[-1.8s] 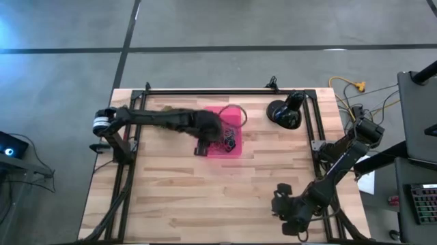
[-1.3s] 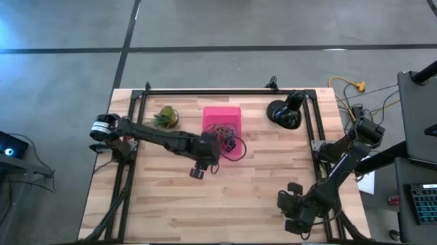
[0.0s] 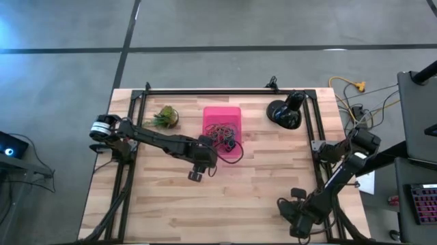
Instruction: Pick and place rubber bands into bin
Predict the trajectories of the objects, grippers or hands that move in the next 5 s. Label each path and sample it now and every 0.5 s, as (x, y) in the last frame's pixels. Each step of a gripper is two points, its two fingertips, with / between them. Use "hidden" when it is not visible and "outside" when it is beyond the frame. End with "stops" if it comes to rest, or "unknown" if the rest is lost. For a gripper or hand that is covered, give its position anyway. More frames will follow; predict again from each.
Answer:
teal rubber band: hidden hidden hidden hidden hidden hidden hidden hidden hidden (256, 190) (237, 165)
robot's left gripper: (210, 159)/(208, 166) (211, 159)/(209, 166) (211, 159)/(209, 166) (211, 159)/(209, 166) (210, 159)/(208, 166) (211, 159)/(209, 166) (211, 159)/(209, 166) (211, 159)/(209, 166) (213, 159)/(210, 165) (216, 159)/(213, 166) (203, 172)/(200, 179)
robot's right gripper: (291, 217)/(291, 214) (292, 213)/(292, 211) (291, 210)/(291, 208) (291, 210)/(291, 208) (291, 209)/(291, 207) (291, 209)/(291, 207) (292, 210)/(292, 206) (292, 209)/(292, 209) (279, 207)/(279, 206) (257, 187)/(257, 187) (241, 161)/(241, 161)

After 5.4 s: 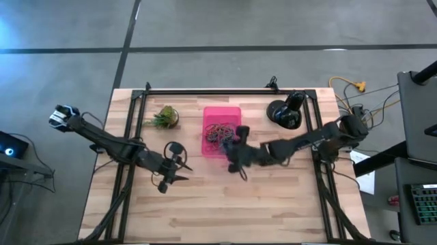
teal rubber band: (221, 146) (220, 138) (220, 131) (219, 127) stops
robot's left gripper: (192, 170)/(189, 178) (190, 169)/(187, 177) (191, 169)/(188, 177) (196, 163)/(194, 172) (202, 143)/(203, 151) (179, 131)/(181, 140) (170, 136)/(172, 145) (167, 139)/(168, 147) (167, 142)/(167, 150) (167, 140)/(167, 148) (167, 138)/(168, 146)
robot's right gripper: (223, 143)/(223, 143) (221, 124)/(221, 123) (220, 125)/(221, 120) (227, 128)/(227, 122) (256, 131)/(257, 125) (272, 136)/(272, 131) (275, 146)/(274, 141) (283, 150)/(282, 144) (287, 153)/(286, 148) (287, 153)/(286, 149) (281, 145)/(281, 141)

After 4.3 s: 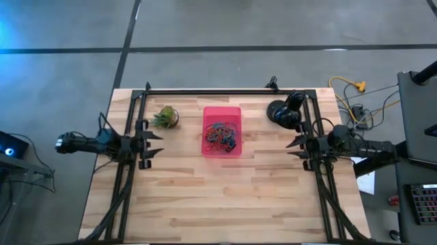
robot's right gripper: (287, 153)/(286, 148) (283, 148)/(282, 144) (278, 149)/(278, 145) (281, 160)/(280, 157) (279, 159)/(278, 155) (276, 153)/(275, 150) (275, 154)/(274, 151) (278, 151)/(278, 148) (279, 145)/(279, 142) (284, 150)/(283, 147) (292, 145)/(291, 142)

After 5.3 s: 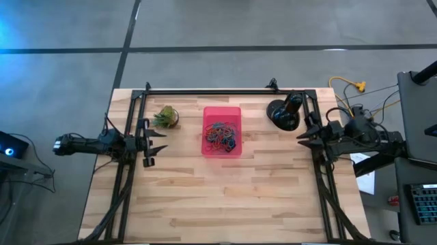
robot's left gripper: (170, 139)/(171, 147) (169, 138)/(169, 146) (170, 138)/(169, 146) (168, 138)/(166, 146) (162, 134)/(161, 142) (160, 134)/(159, 142) (161, 134)/(160, 142) stops

